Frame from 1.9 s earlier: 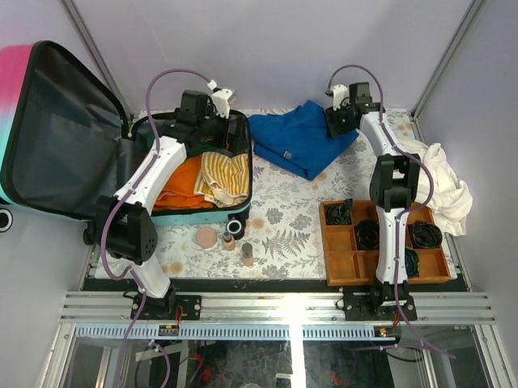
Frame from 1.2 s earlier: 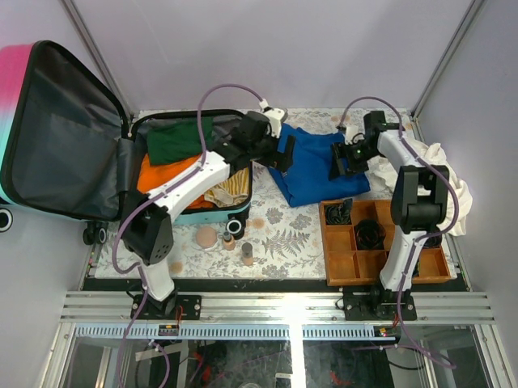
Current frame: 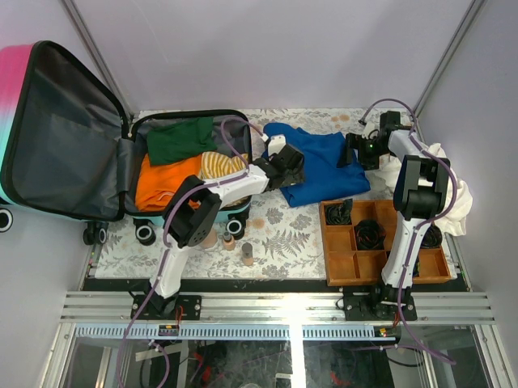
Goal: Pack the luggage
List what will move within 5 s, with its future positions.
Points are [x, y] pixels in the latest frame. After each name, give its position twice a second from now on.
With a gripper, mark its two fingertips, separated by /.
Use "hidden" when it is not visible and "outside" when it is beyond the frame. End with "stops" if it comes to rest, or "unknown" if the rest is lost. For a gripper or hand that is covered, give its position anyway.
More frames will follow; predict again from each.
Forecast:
folded blue garment: [316, 165] [316, 164] [319, 160] [312, 135] [258, 122] [194, 143] [181, 153] [170, 163] [171, 165] stops
robot's left gripper: [267, 180]/[293, 175] [274, 180]/[295, 175] [291, 172]/[292, 172] [292, 144]/[293, 144] [232, 110]/[233, 110] [166, 135]/[167, 135] [138, 160]/[139, 160] [140, 171]/[141, 171] [127, 164]/[147, 163] [136, 114]/[150, 114] [148, 133]/[156, 132]
robot's right gripper: [337, 167]/[355, 170] [337, 168]/[351, 170] [343, 166]/[344, 167] [345, 143]/[347, 144] [288, 119]/[289, 119] [216, 147]/[218, 146] [188, 172]/[190, 171] [194, 177]/[195, 176] [195, 181]/[209, 173] [219, 149]/[231, 142] [256, 155]/[266, 148]

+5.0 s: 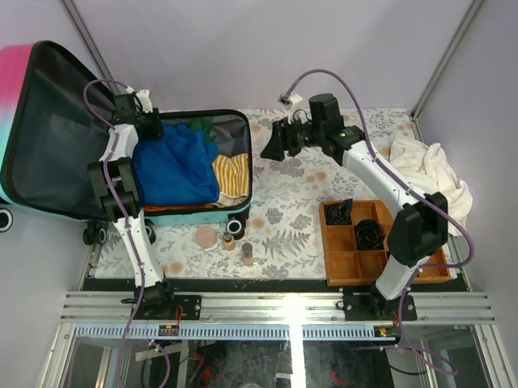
beige foundation bottle with grey cap: [247, 254] [247, 254] [247, 254] [247, 254] [247, 254] [247, 254] [252, 242] hidden hidden hidden [234, 133]
robot's left gripper: [147, 134]/[157, 134] [129, 105]/[154, 106] [171, 150]/[192, 170] [228, 216]/[233, 243] [247, 235]/[245, 264] [253, 241]/[252, 258] [256, 244]/[256, 252] [260, 176]/[262, 185] [228, 124]/[232, 131] [221, 116]/[225, 122] [218, 120]/[224, 130]
robot's right gripper: [261, 155]/[271, 149] [291, 151]/[306, 141] [305, 185]/[321, 170] [326, 186]/[342, 178] [339, 176]/[354, 173] stops

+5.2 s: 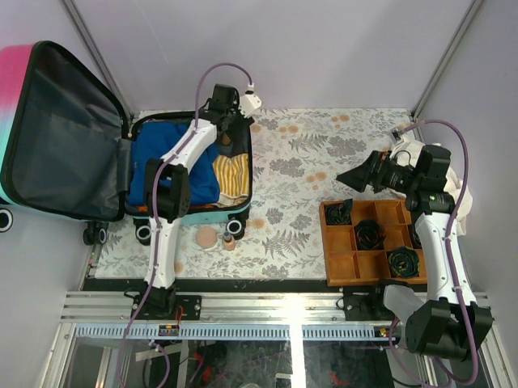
small peach foundation bottle: [228, 241] [228, 241] [228, 241] [228, 241] [229, 241] [229, 243] [234, 221] [232, 162] hidden hidden hidden
robot's left gripper: [217, 111]/[230, 127] [213, 85]/[231, 104] [207, 161]/[215, 185] [214, 223]/[214, 245] [227, 230]/[227, 245] [229, 236]/[229, 241] [231, 217]/[232, 221] [234, 140]/[236, 144] [219, 120]/[221, 124] [217, 125]/[219, 128] [216, 108]/[226, 120]

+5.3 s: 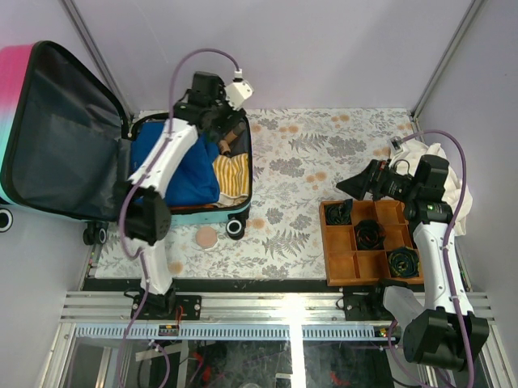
robot's left gripper: [211, 104]/[225, 121] [198, 147]/[212, 177] [201, 224]/[198, 256] [207, 236]/[196, 264] [214, 230]/[197, 253] [214, 230]/[198, 248] [212, 235]/[200, 249] [221, 176]/[217, 196] [232, 137]/[233, 155] [225, 134]/[228, 150] [221, 124]/[229, 147]
robot's right gripper: [338, 184]/[351, 181] [338, 184]/[351, 181] [333, 186]/[348, 184] [325, 188]/[340, 184] stops

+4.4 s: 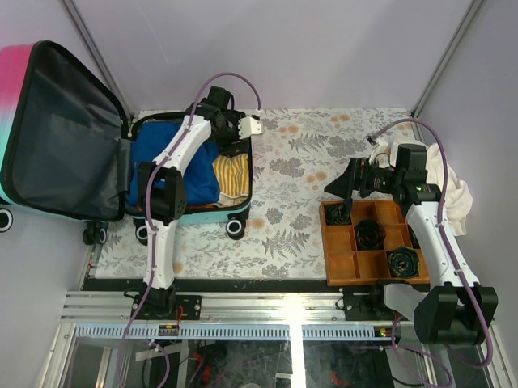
pink and teal suitcase: [116, 147] [116, 147] [116, 147] [116, 147] [116, 147] [116, 147] [120, 147] [139, 147] [162, 148] [171, 155] [178, 163]
robot's left gripper: [227, 134]/[229, 150] [222, 127]/[229, 149] [187, 93]/[211, 115] [85, 99]/[128, 108] [0, 112]/[46, 124] [10, 111]/[23, 116] [20, 107]/[23, 108] [87, 84]/[89, 85] [167, 80]/[169, 82] [236, 101]/[246, 116] [250, 113]/[269, 134]

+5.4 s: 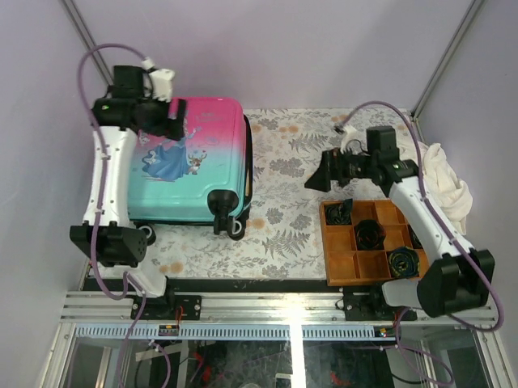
pink and teal suitcase: [178, 163] [178, 163] [185, 161] [198, 157] [233, 148] [243, 145] [242, 145] [241, 145] stops
robot's left gripper: [153, 126]/[181, 133] [89, 166]/[118, 162] [100, 193]/[120, 187] [126, 194]/[147, 193] [189, 177]/[210, 182] [180, 171]/[205, 173] [173, 172]/[198, 171] [171, 173]/[196, 170] [167, 164]/[191, 160] [173, 181]/[191, 175] [180, 162]/[185, 160]
robot's right gripper: [305, 185]/[320, 177] [289, 195]/[303, 183] [290, 196]/[305, 183] [293, 197]/[308, 183] [305, 186]/[325, 171] [319, 189]/[341, 170] [315, 189]/[337, 175] [318, 182]/[329, 176] [316, 156]/[329, 148] [317, 174]/[329, 166] [313, 169]/[325, 162]

